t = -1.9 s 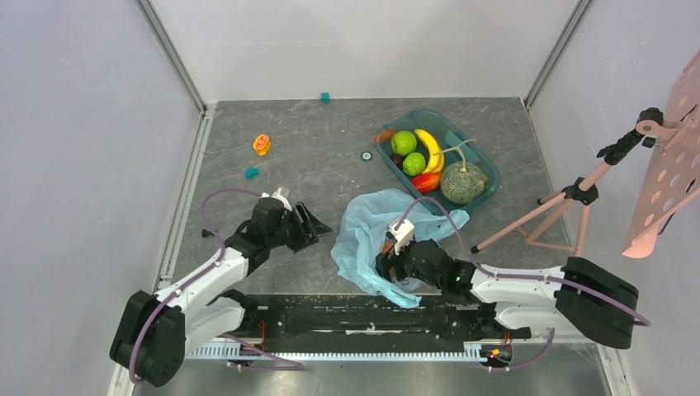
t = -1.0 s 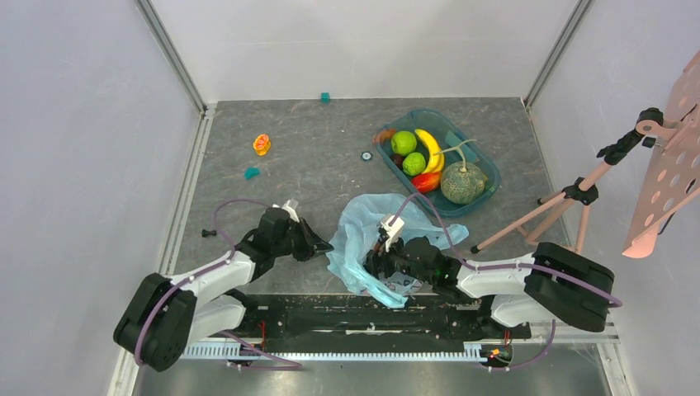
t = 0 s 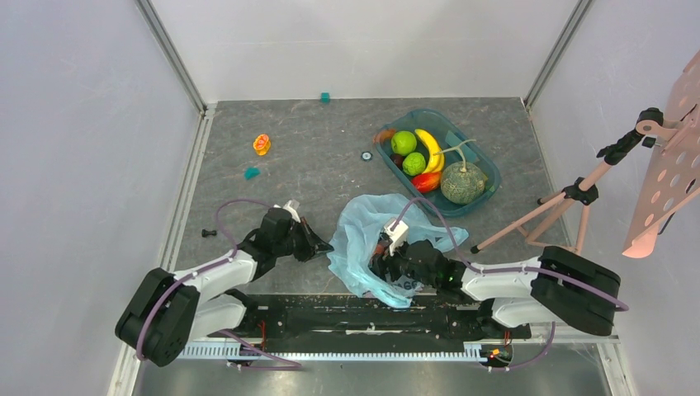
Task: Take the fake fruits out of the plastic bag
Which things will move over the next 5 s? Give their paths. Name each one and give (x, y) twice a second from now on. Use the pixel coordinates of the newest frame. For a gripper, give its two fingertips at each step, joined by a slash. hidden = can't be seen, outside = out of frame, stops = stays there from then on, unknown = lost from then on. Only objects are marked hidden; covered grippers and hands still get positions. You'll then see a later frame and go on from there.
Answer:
orange peach: (381, 253) (386, 252) (397, 253) (390, 255) (384, 256) (381, 256) (377, 257) (375, 255) hidden hidden (372, 247)
robot's left gripper: (332, 248)/(332, 248) (328, 248)/(328, 248) (323, 247)/(325, 246) (323, 252)/(339, 241) (326, 258)/(334, 253) (329, 255)/(329, 255) (323, 254)/(323, 254) stops
robot's right gripper: (364, 268)/(380, 252) (370, 263)/(387, 247) (384, 268)/(401, 253) (374, 269)/(390, 254) (361, 266)/(376, 251) (365, 266)/(386, 247) (366, 267)/(387, 249) (356, 265)/(378, 248) (345, 260)/(365, 243) (341, 257)/(363, 243) (353, 254)/(371, 241)

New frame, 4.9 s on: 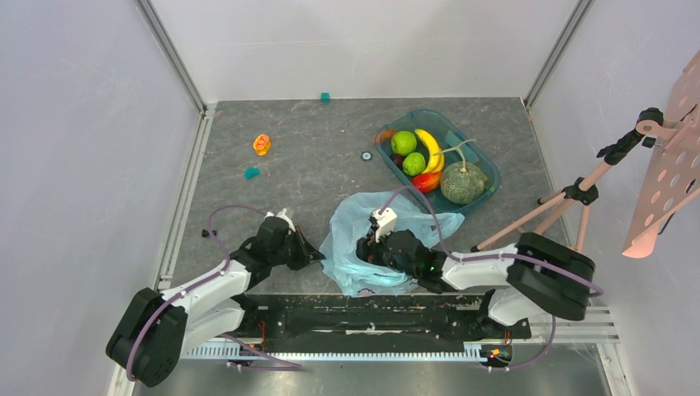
orange peach: (369, 251) (390, 229) (411, 207) (416, 177) (426, 162) (435, 146) (448, 155) (452, 159) hidden hidden (454, 162)
robot's left gripper: (323, 256)/(323, 256) (322, 256)/(322, 256) (311, 242)/(311, 242) stops
robot's right gripper: (349, 255)/(367, 243) (375, 244)/(395, 233) (397, 221)/(421, 213) (406, 175)/(430, 169) (415, 147)/(439, 142) (418, 129)/(441, 125) (440, 152)/(464, 149) (441, 154)/(471, 150) (418, 142)/(450, 133) (391, 230)/(398, 224) (354, 284)/(358, 279)

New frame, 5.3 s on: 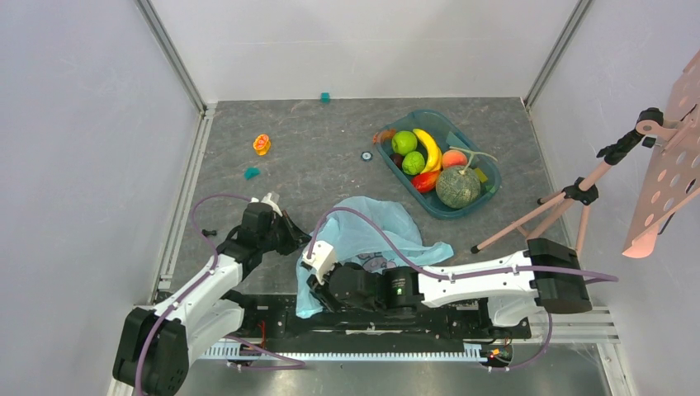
light blue plastic bag: (365, 249) (371, 249) (372, 249) (371, 249) (366, 248) (363, 248) (364, 248) (364, 243) (359, 231) (354, 221) (368, 236)
robot's right gripper: (309, 291)/(313, 285) (337, 275)/(342, 270) (370, 264)/(376, 260) (372, 265)/(378, 261) (371, 241)/(379, 237) (330, 246)/(336, 240) (344, 254)/(361, 242) (337, 244)/(362, 226) (335, 226)/(359, 207) (331, 216)/(349, 203) (358, 228)/(366, 222)

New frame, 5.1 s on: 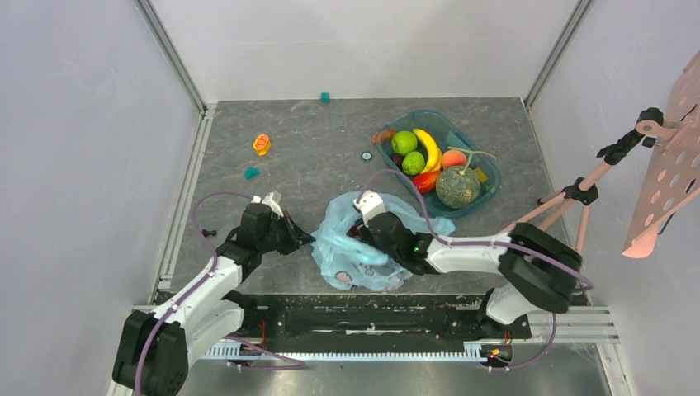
light blue plastic bag: (372, 241) (366, 253) (365, 259) stops
dark red grape bunch: (357, 234) (370, 251) (375, 263) (372, 265) (369, 267) stops
robot's right gripper: (363, 231)/(371, 225) (380, 245)/(387, 239) (385, 270)/(394, 259) (381, 281)/(400, 256) (368, 281)/(375, 274) (336, 290)/(341, 286) (336, 286)/(352, 275) (344, 277)/(359, 270) (352, 276)/(364, 271) (348, 277)/(358, 273) (356, 276)/(356, 276)

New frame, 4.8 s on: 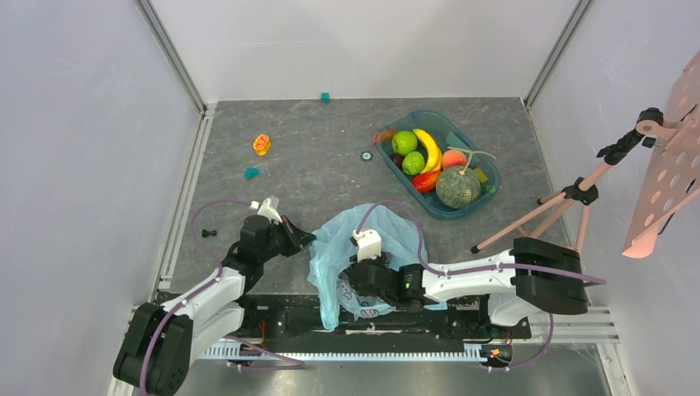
dark red grape bunch: (368, 268) (363, 271) (364, 275) (366, 277) (370, 263) (364, 212) (410, 151) (436, 156) (430, 164) stops
robot's right gripper: (352, 276)/(356, 275) (359, 274)/(359, 274) (361, 271)/(361, 271) (371, 277)/(371, 277) (371, 257)/(371, 257) (367, 185)/(368, 185) (422, 132)/(422, 132) (434, 144)/(434, 144) (441, 148)/(441, 148) (446, 150)/(446, 150) (437, 139)/(465, 140)

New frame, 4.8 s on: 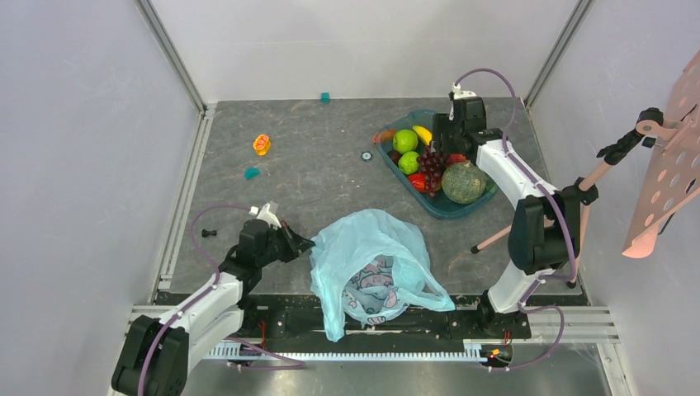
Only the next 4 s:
light blue plastic bag: (373, 269) (373, 268) (373, 268) (373, 268) (368, 262) (361, 255) (345, 230) (335, 215) (334, 213)
dark red grape bunch: (432, 166) (433, 165) (431, 166) (430, 160) (428, 156) stops
robot's left gripper: (313, 243)/(313, 243) (312, 242)/(312, 242) (312, 242)/(312, 242) (312, 243)/(312, 243) (312, 244)/(312, 244) (310, 240)/(310, 240) (293, 187)/(293, 187) (261, 199)/(289, 190) (254, 214)/(283, 206)
robot's right gripper: (436, 145)/(459, 146) (446, 133)/(451, 133) (438, 160)/(440, 160) (425, 141)/(430, 141) (424, 135)/(437, 134) (426, 158)/(454, 152) (429, 185)/(457, 176) (433, 201)/(461, 193) (437, 211)/(467, 206)

